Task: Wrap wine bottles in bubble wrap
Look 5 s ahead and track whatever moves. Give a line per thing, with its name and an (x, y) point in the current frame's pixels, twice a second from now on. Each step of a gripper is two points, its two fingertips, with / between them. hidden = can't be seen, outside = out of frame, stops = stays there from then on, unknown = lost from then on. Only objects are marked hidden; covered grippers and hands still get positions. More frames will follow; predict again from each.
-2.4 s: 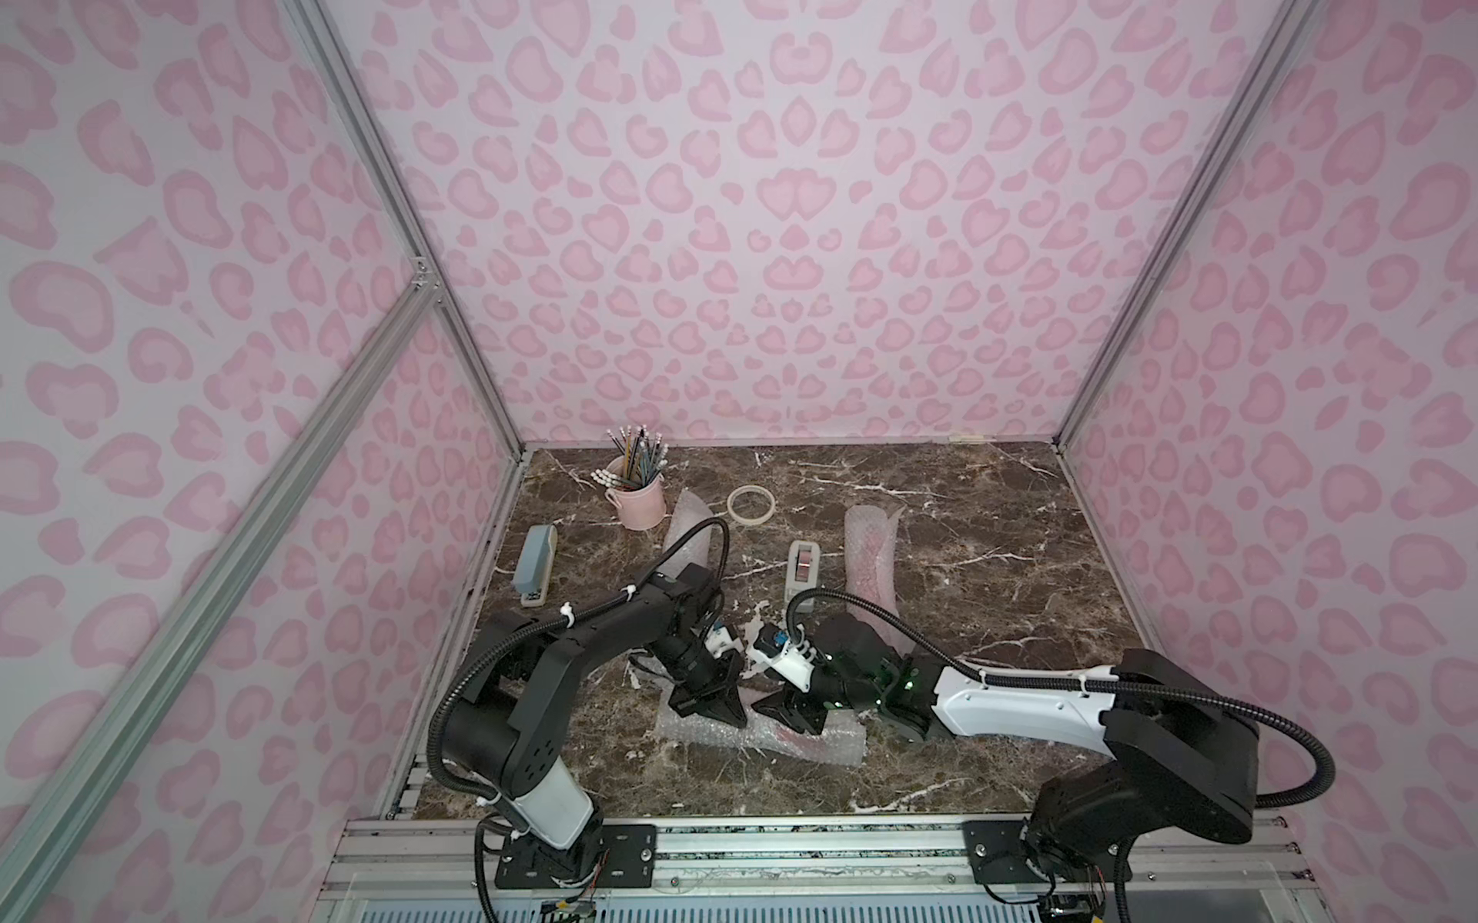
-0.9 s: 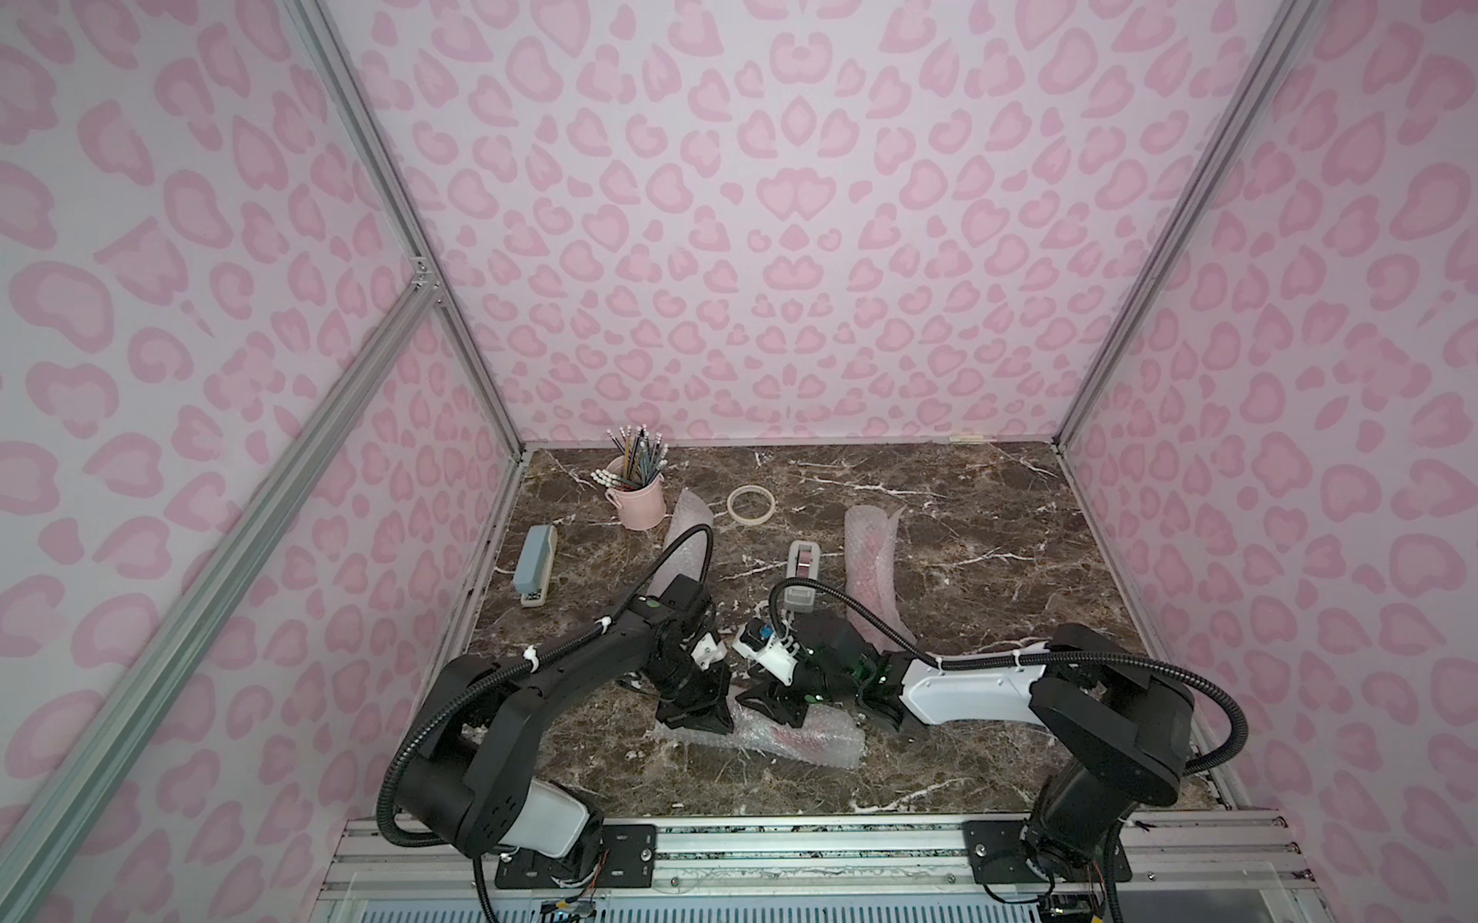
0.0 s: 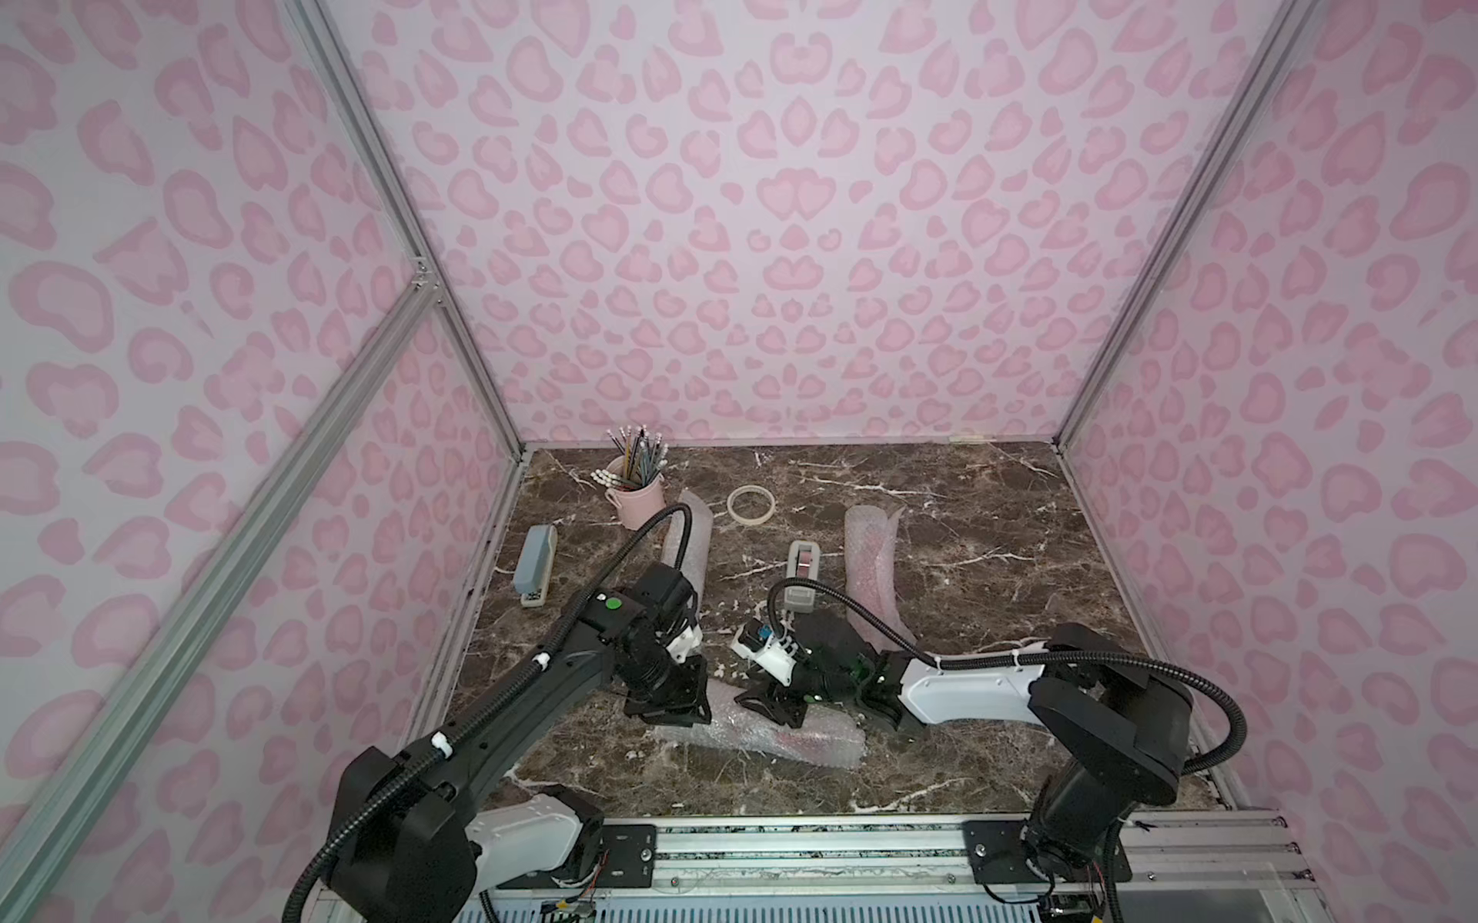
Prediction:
robot's left gripper: (695, 722)/(711, 720) (727, 717)/(742, 714) (712, 728)/(730, 725) (713, 726)/(734, 724) (724, 726)/(734, 725) (726, 732)/(727, 732) (724, 753)/(725, 753) (719, 753)/(720, 752) (703, 719)/(705, 719) (739, 705)/(747, 704) (742, 721)/(744, 720)

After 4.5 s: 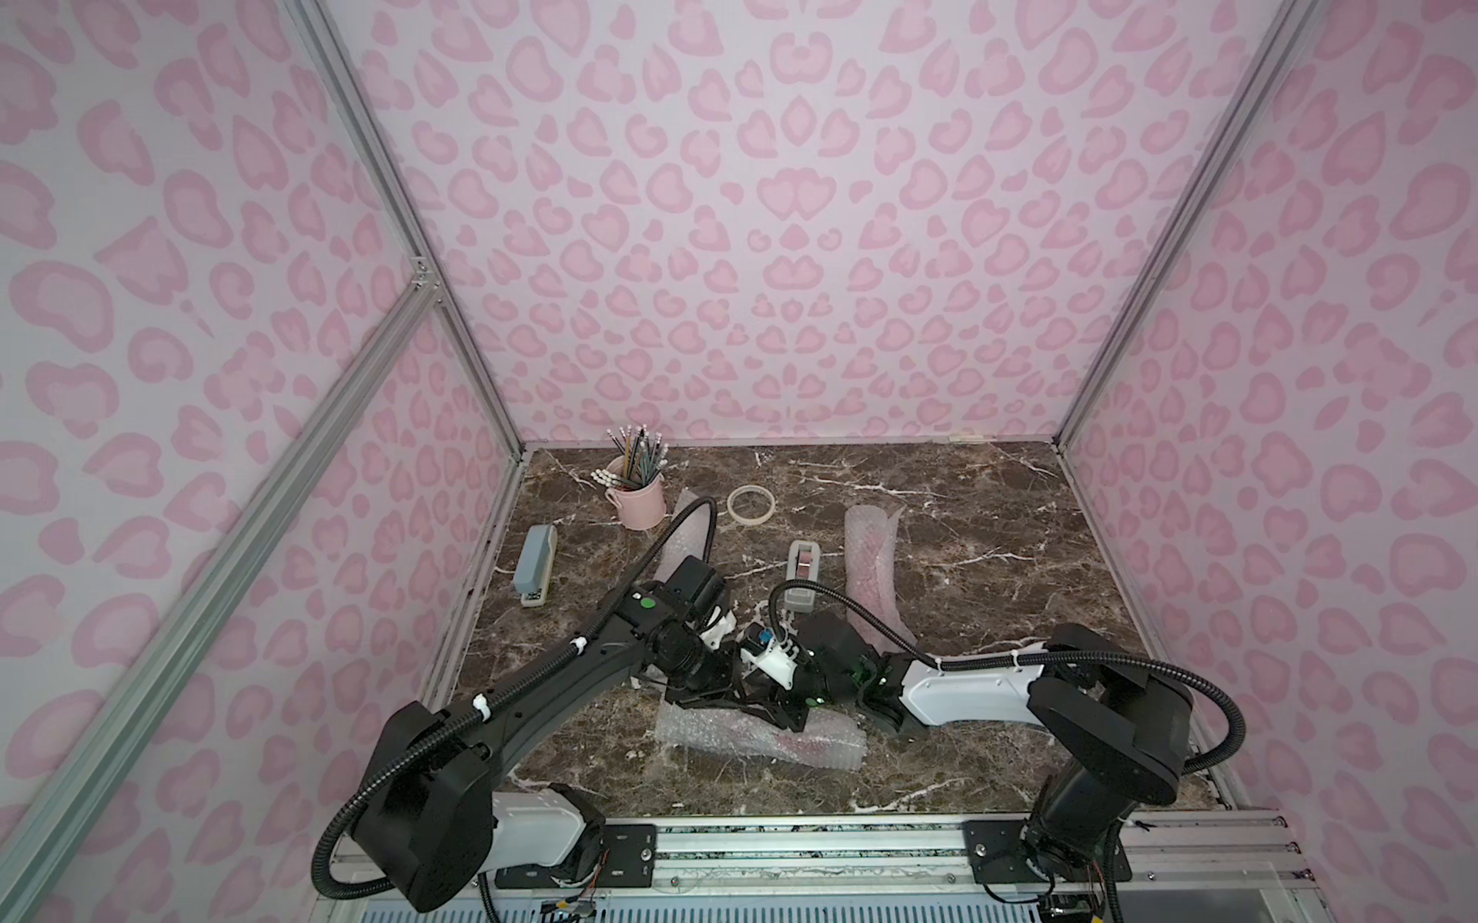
bubble-wrapped pink wine bottle: (764, 729) (764, 729) (765, 731) (767, 734) (769, 734) (774, 729) (779, 720) (785, 710) (781, 661) (752, 633) (746, 628)
robot's left gripper: (739, 705)/(747, 704) (742, 721)/(744, 721) (736, 730)/(738, 730) (722, 739)/(723, 738) (721, 742)/(723, 742) (717, 727)/(721, 726) (684, 700)/(703, 698) (657, 671)/(687, 669) (650, 606)/(702, 608) (658, 584)/(708, 585) (653, 589)/(702, 590)
robot's right gripper: (739, 709)/(748, 685) (738, 710)/(747, 686) (739, 712)/(747, 689) (738, 714)/(746, 691) (741, 710)/(751, 687) (745, 716)/(763, 678) (729, 729)/(748, 694) (731, 726)/(742, 703) (758, 632)/(773, 627) (729, 555)/(745, 558) (713, 599)/(754, 593)

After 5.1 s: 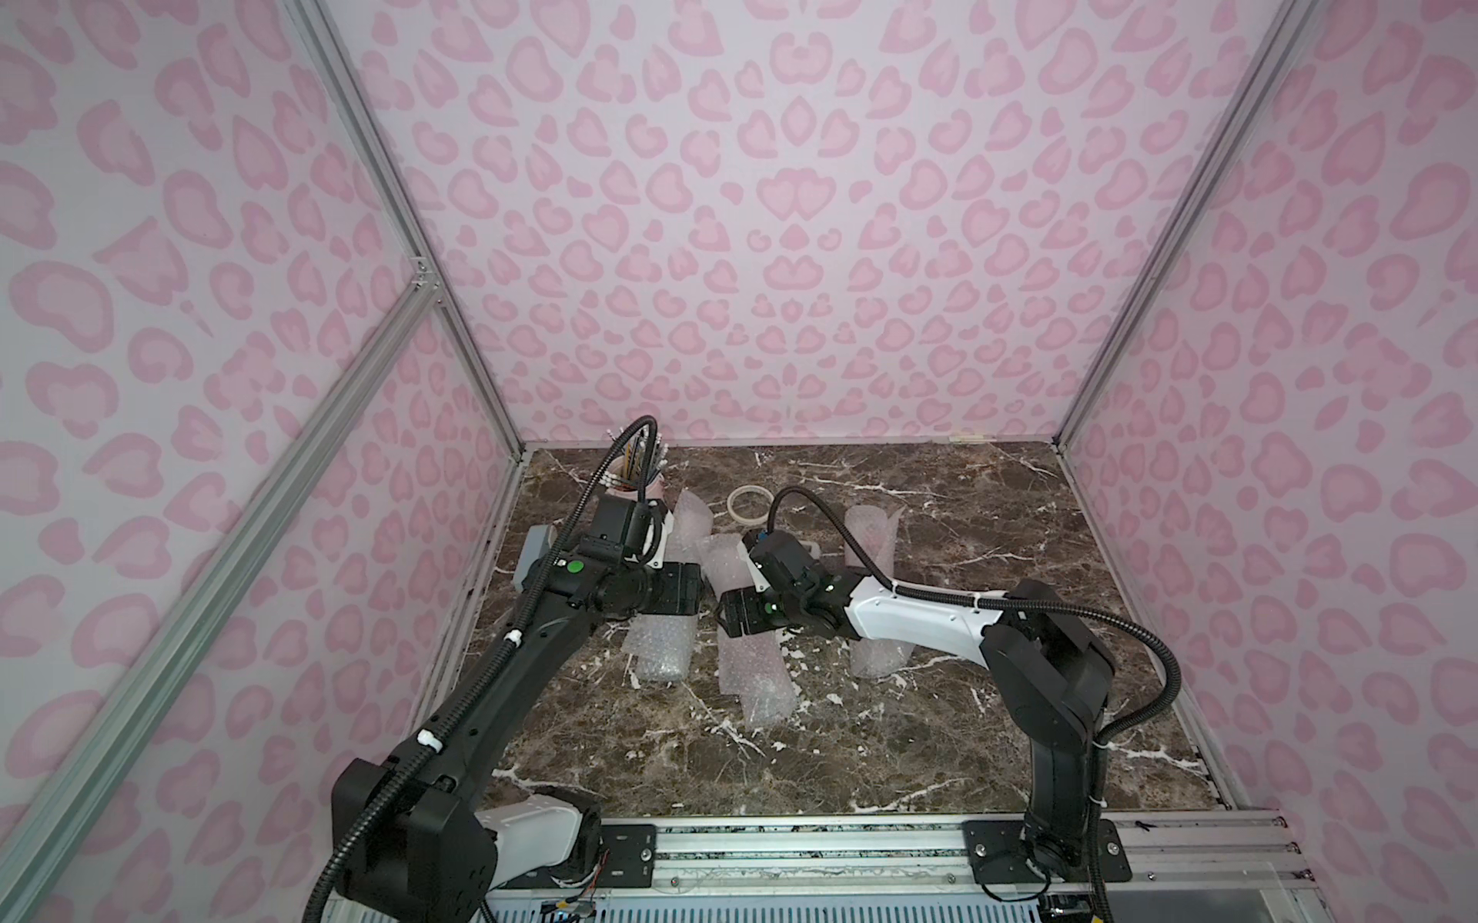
bubble-wrapped pink wine bottle: (746, 628) (750, 611) (742, 580) (723, 577) stops
robot's left gripper: (654, 589)/(703, 590) (654, 592)/(704, 593) (646, 581)/(695, 580) (574, 578)/(626, 570) (590, 559)/(640, 560) stops
robot's right gripper: (717, 615)/(759, 606) (734, 624)/(763, 620) (707, 562)/(746, 570) (887, 489)/(940, 498) (982, 537)/(1042, 547) (989, 536)/(1050, 547) stops

